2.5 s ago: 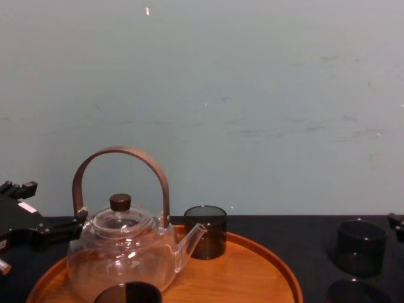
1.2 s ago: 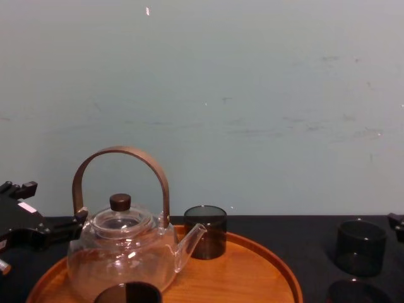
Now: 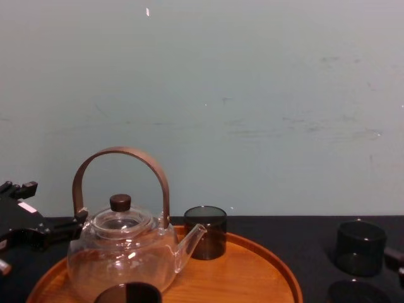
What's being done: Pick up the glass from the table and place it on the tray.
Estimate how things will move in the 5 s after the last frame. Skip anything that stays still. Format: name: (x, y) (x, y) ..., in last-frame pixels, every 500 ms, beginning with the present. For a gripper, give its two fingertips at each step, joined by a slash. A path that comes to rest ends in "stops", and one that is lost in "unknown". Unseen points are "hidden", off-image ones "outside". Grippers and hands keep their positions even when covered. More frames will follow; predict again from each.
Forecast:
smoky gray glass cup: (359, 295) (359, 295) (359, 295) (359, 295) (359, 295) (357, 294) (356, 292) (354, 292) (348, 287) (337, 276) (325, 264)
right gripper: (386, 256)/(403, 227) (379, 289)/(399, 256) (374, 302)/(400, 277) (370, 302)/(400, 290) (362, 302)/(394, 299) (347, 302)/(383, 295) (331, 302)/(362, 288) (328, 302)/(361, 287) (321, 297)/(355, 279) (308, 283)/(344, 259) (294, 268)/(333, 238)

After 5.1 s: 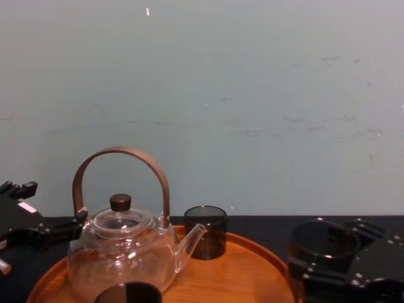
smoky gray glass cup: (323, 262) (284, 264) (252, 272) (234, 280) (226, 284) (219, 289) (213, 293) stops
right gripper: (291, 265)/(331, 234) (252, 272)/(292, 236) (220, 285)/(260, 245) (202, 298)/(243, 256) (194, 302)/(235, 265) (187, 302)/(227, 274) (181, 302)/(221, 284) (181, 302)/(221, 286) (180, 302)/(222, 285) (187, 302)/(232, 284) (210, 302)/(255, 285)

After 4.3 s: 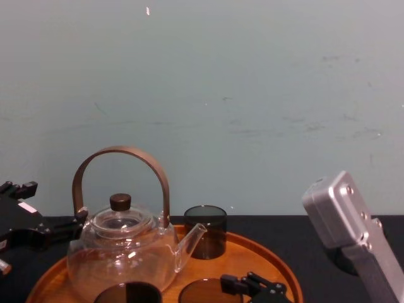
right gripper: (178, 302)/(223, 283) (201, 302)/(246, 285) (247, 299)/(290, 277) (326, 290)/(367, 256) (376, 264)/(403, 234) (381, 257)/(403, 229) (379, 250)/(403, 223) (365, 247)/(396, 227) (351, 245)/(389, 231) (349, 245)/(384, 231) (343, 244)/(378, 229)

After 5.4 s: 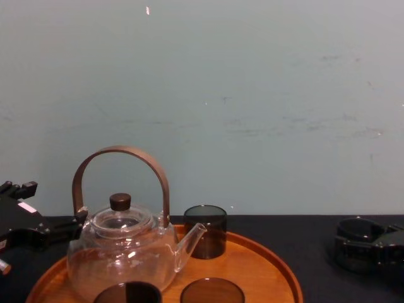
smoky gray glass cup: (359, 246) (359, 246) (359, 246) (358, 246) (353, 235) (333, 222) (299, 219) (265, 230) (250, 240) (245, 249) (241, 258)
right gripper: (336, 243)/(372, 229) (337, 243)/(371, 229) (337, 242)/(370, 229) (337, 242)/(370, 229) (331, 233)/(365, 219) (311, 223)/(346, 205) (277, 222)/(311, 201) (244, 232)/(277, 211) (229, 242)/(261, 221) (223, 251)/(255, 230) (217, 260)/(250, 238)

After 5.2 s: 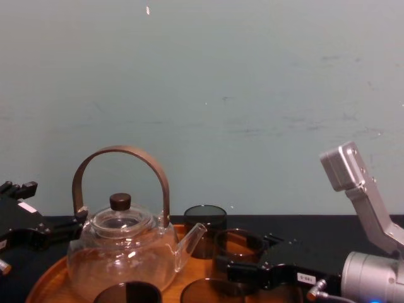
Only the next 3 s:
right gripper: (215, 263)/(248, 242) (215, 263)/(250, 240) (223, 266)/(257, 243) (232, 270)/(266, 246) (280, 247)/(316, 223) (328, 223)/(366, 199) (367, 212)/(397, 188)

